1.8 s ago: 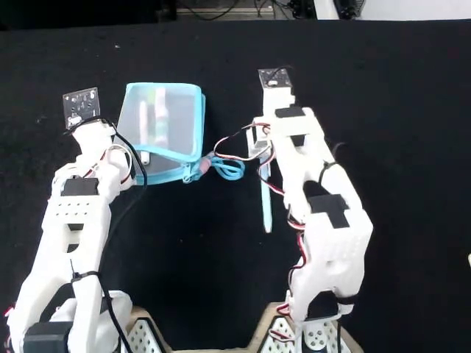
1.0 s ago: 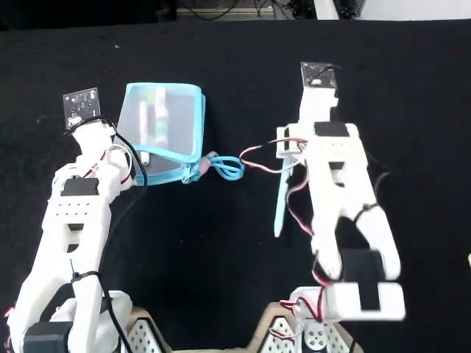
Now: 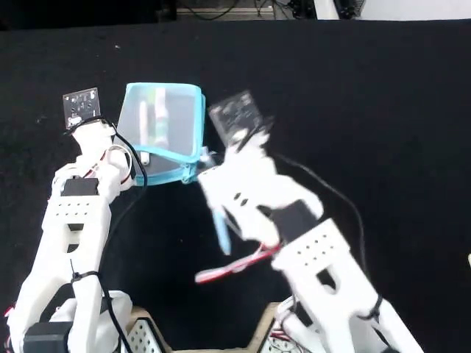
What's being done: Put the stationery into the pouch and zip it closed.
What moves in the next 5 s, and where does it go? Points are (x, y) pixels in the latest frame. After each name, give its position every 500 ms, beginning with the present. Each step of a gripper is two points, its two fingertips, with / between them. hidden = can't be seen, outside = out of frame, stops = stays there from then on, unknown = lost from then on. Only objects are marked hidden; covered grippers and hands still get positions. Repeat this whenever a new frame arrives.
light blue pen: (216, 201) (240, 196) (265, 190) (289, 185) (286, 198) (287, 199) (286, 199) (296, 195) (314, 189) (309, 185) (309, 188)
right gripper: (203, 162)/(213, 157) (233, 157)/(242, 154) (262, 151)/(272, 151) (292, 146)/(301, 148) (283, 163)/(292, 163) (283, 166)/(296, 166) (276, 170)/(291, 167) (284, 167)/(294, 163) (297, 163)/(306, 158) (290, 158)/(299, 153) (290, 163)/(299, 158)

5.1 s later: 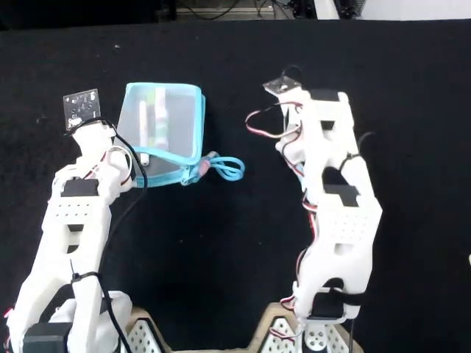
light blue pen: (310, 188) (302, 197) (300, 208) (297, 210) (297, 210) (297, 210) (297, 210) (297, 210) (292, 208) (286, 204) (279, 199)
right gripper: (290, 165)/(299, 160) (297, 162)/(306, 161) (300, 171)/(309, 172) (295, 176)/(303, 176) (293, 176)/(302, 176) (293, 176)/(302, 176) (293, 176)/(302, 176) (293, 176)/(302, 176) (289, 172)/(298, 171) (284, 166)/(293, 165) (276, 159)/(285, 157)

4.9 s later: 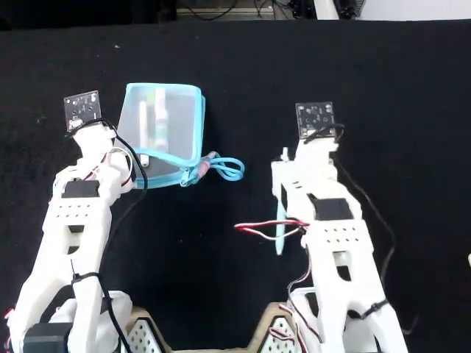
light blue pen: (282, 201) (265, 190) (245, 193) (225, 198) (205, 202) (189, 200) (254, 176) (282, 190) (288, 202) stops
right gripper: (280, 161)/(289, 160) (259, 151)/(270, 149) (239, 154)/(251, 151) (219, 161)/(231, 157) (200, 167)/(213, 161) (185, 170)/(197, 163) (258, 141)/(272, 139) (288, 153)/(298, 154) (291, 166)/(300, 167) (291, 168)/(300, 170) (290, 169)/(299, 170)

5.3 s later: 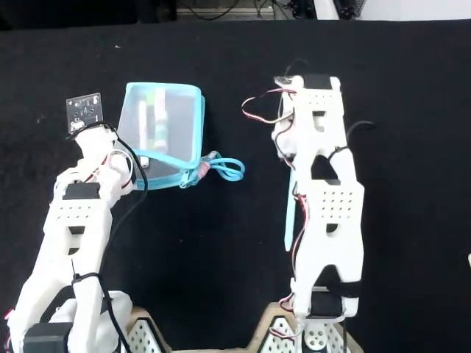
light blue pen: (291, 204) (295, 206) (300, 198) (297, 183) (291, 167) (280, 157) (270, 152) (261, 152) (204, 173) (194, 164) (181, 170)
blue-trimmed mesh zipper pouch: (160, 135) (160, 135) (160, 135) (160, 135) (160, 135) (157, 138) (159, 147) (161, 154) stops
slim white pen: (144, 132) (144, 132) (144, 132) (144, 132) (144, 132) (141, 135) (140, 145) (141, 151) stops
white and green marker: (161, 121) (161, 121) (161, 121) (161, 121) (161, 121) (158, 124) (157, 136) (158, 143) stops
right gripper: (290, 170)/(299, 171) (295, 170)/(304, 171) (301, 161)/(309, 163) (301, 148)/(310, 149) (299, 135)/(310, 136) (286, 131)/(301, 129) (278, 136)/(294, 131) (272, 144)/(288, 136) (205, 169)/(219, 156) (193, 158)/(205, 147) (182, 174)/(192, 162)

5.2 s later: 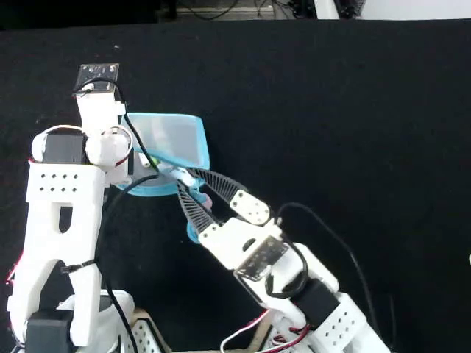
light blue pen: (175, 173) (168, 175) (158, 180) (158, 177) (157, 174) (155, 175) (153, 174) (149, 170) (147, 168) stops
right gripper: (178, 180)/(187, 168) (173, 185)/(183, 173) (161, 196)/(171, 184) (154, 200)/(168, 176) (189, 190)/(209, 162) (192, 200)/(211, 168) (166, 210)/(181, 177) (153, 195)/(165, 174) (157, 185)/(170, 168) (188, 179)/(206, 159) (211, 180)/(234, 154)

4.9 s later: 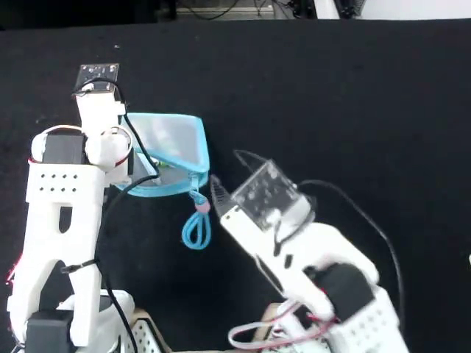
light blue pen: (149, 168) (134, 163) (135, 163) (135, 163) (135, 163) (137, 163) (142, 163) (148, 161) (151, 160) (155, 159) (159, 159)
blue-trimmed mesh zipper pouch: (162, 154) (149, 155) (149, 155) (149, 155) (149, 155) (149, 156) (151, 157) (153, 156) (155, 156) (159, 155) (163, 155)
slim white pen: (144, 149) (134, 149) (134, 149) (134, 149) (134, 149) (135, 149) (138, 150) (140, 149) (143, 149) (146, 149) (149, 149)
white and green marker: (160, 143) (150, 143) (150, 143) (150, 143) (150, 143) (150, 145) (152, 145) (155, 144) (157, 144) (160, 144) (163, 143)
left gripper: (119, 149)/(124, 152) (104, 146)/(109, 149) (104, 146)/(109, 149) (104, 146)/(109, 149) (104, 146)/(109, 149) (105, 146)/(110, 149) (107, 147)/(112, 150) (110, 147)/(115, 150) (112, 148)/(117, 151) (115, 149)/(120, 152) (119, 150)/(124, 153)
right gripper: (213, 175)/(235, 151) (204, 199)/(233, 169) (181, 201)/(219, 167) (172, 204)/(206, 172) (166, 205)/(198, 173) (172, 202)/(196, 175) (184, 199)/(198, 179) (187, 196)/(201, 179) (189, 192)/(201, 179) (191, 189)/(205, 178) (193, 187)/(209, 176)

